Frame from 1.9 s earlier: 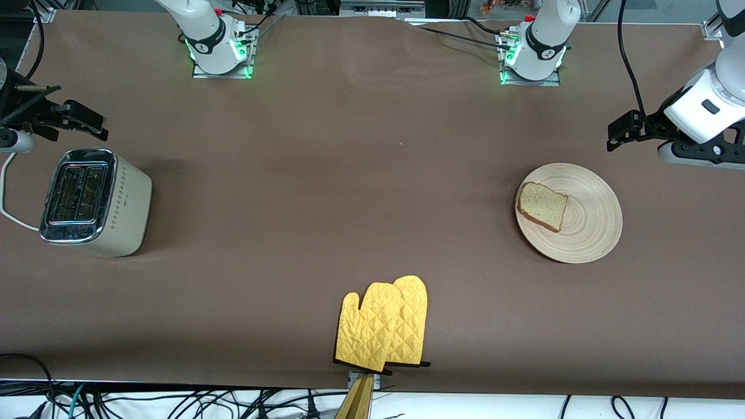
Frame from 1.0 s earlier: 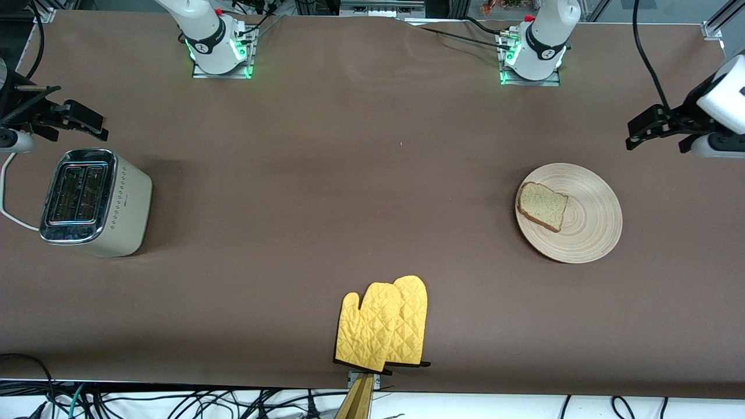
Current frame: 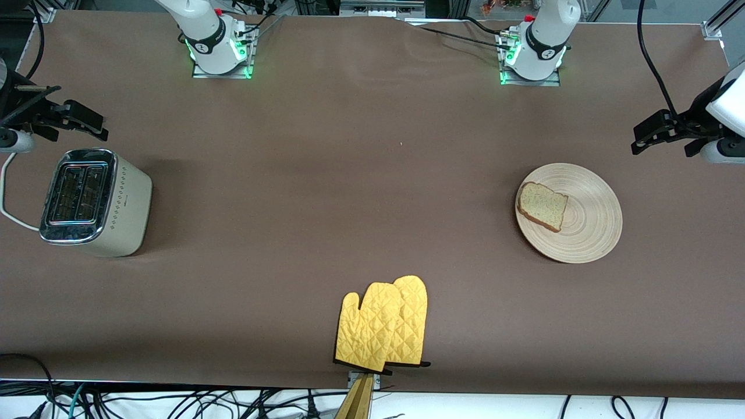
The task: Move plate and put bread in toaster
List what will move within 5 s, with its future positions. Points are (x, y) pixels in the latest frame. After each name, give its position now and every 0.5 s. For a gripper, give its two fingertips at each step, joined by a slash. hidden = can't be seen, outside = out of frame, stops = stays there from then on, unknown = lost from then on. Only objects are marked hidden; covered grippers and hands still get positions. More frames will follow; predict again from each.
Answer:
robot's left gripper: (635, 149)/(684, 151) (635, 148)/(684, 150) (632, 141)/(680, 142) (632, 141)/(680, 142) (632, 140)/(680, 142) (632, 140)/(680, 142) (633, 140)/(681, 142) (638, 145)/(686, 145) (628, 174)/(672, 173) (641, 191)/(681, 191) (624, 201)/(649, 206)

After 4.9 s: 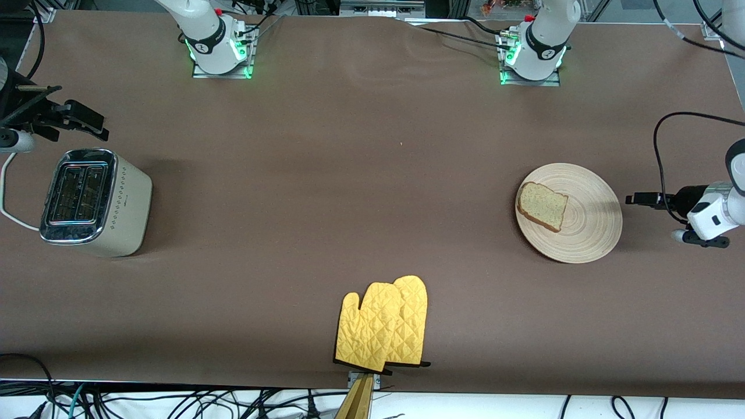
round wooden plate: (569, 213) (569, 213) (569, 213) (569, 213) (569, 213) (566, 212) (556, 211) (530, 211) (493, 215) (434, 212) (367, 220)
slice of bread: (542, 206) (542, 206) (542, 206) (542, 206) (542, 206) (539, 206) (529, 205) (503, 203) (468, 205) (410, 202) (343, 216)
robot's left gripper: (628, 200)/(655, 204) (622, 202)/(639, 210) (610, 207)/(623, 214) (605, 207)/(617, 214) (597, 209)/(606, 214) (592, 210)/(594, 211) (589, 207)/(590, 208) (565, 211)/(565, 213) (528, 216)/(529, 218) (473, 211)/(474, 212) (401, 216)/(403, 217)

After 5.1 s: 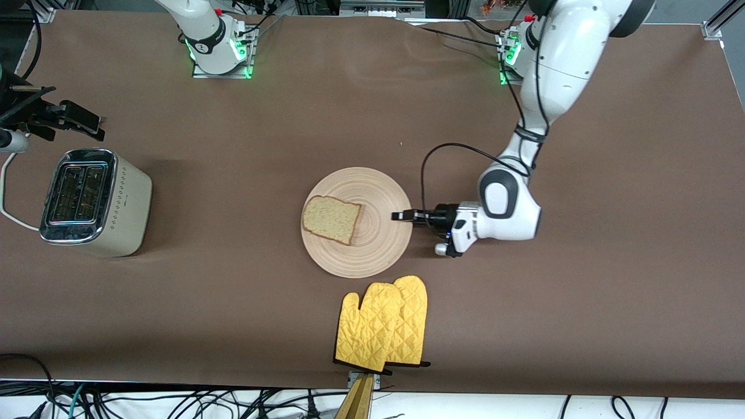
round wooden plate: (356, 222) (339, 218) stops
slice of bread: (332, 219) (316, 216) (318, 216) (319, 216) (320, 216) (320, 216) (321, 216) (323, 216) (324, 216) (286, 200) (196, 189)
robot's left gripper: (392, 216)/(394, 216) (373, 210)/(375, 211) (377, 214)/(382, 214) (396, 214)/(405, 215) (481, 216)/(495, 223) (551, 204)/(577, 220) (632, 170)/(665, 187) (633, 126)/(678, 137) (615, 127)/(663, 132) (633, 131)/(679, 132) (635, 133)/(681, 134)
robot's right gripper: (55, 136)/(100, 136) (54, 136)/(100, 136) (82, 131)/(127, 129) (148, 155)/(189, 155) (228, 190)/(260, 201) (282, 206)/(295, 211) (288, 208)/(300, 211) (294, 211)/(304, 212) (299, 211)/(300, 211) (279, 196)/(280, 196) (177, 184)/(178, 184)

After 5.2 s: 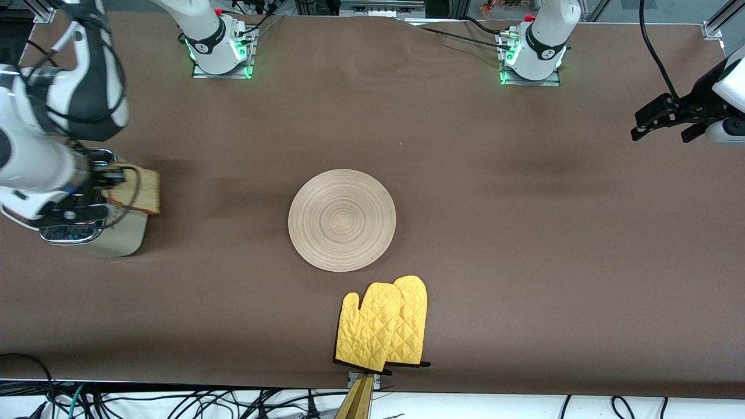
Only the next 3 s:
slice of bread: (132, 189) (67, 170) (59, 179) (68, 192) (76, 200) stops
robot's right gripper: (102, 184)/(103, 184) (18, 166)/(19, 166) (25, 180)/(26, 180) (27, 191)/(28, 190) (25, 197)/(40, 196) (44, 188)/(93, 184) (57, 174)/(104, 167)

